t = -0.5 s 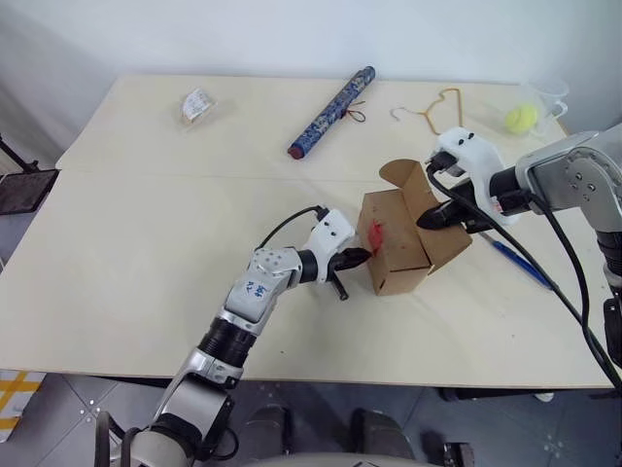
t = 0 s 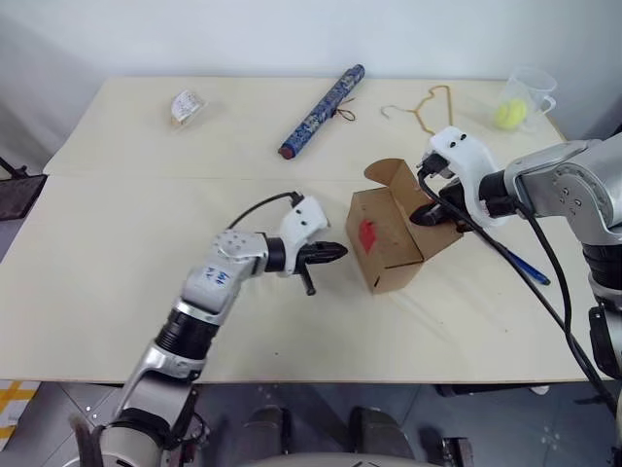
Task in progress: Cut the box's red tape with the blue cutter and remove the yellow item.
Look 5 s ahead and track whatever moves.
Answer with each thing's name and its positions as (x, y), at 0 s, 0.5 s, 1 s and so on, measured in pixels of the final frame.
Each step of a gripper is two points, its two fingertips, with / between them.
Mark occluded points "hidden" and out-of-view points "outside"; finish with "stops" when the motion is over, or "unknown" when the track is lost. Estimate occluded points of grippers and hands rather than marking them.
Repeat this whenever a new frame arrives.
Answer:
brown cardboard box: (400, 230) (407, 230) (414, 230) (414, 232) (406, 237) (397, 242) (394, 244) (394, 244) (397, 245) (404, 247) (404, 251)
yellow plush toy: hidden hidden hidden hidden hidden (347, 253) (347, 253) (347, 253) (350, 254) (357, 257) (382, 225)
left gripper: (348, 251)/(345, 248) (363, 244)/(360, 240) (379, 236)/(376, 233) (365, 242)/(360, 233) (334, 257)/(324, 238) (302, 273)/(287, 242) (235, 301)/(217, 265) (254, 280)/(236, 243) (343, 249)/(335, 213) (363, 268)/(358, 253) (382, 221)/(379, 207)
right gripper: (409, 219)/(415, 217) (422, 218)/(428, 216) (435, 216)/(441, 215) (442, 216)/(451, 210) (437, 220)/(454, 206) (432, 225)/(457, 201) (446, 240)/(461, 200) (453, 264)/(460, 207) (453, 267)/(467, 208) (443, 282)/(460, 226) (442, 283)/(461, 229)

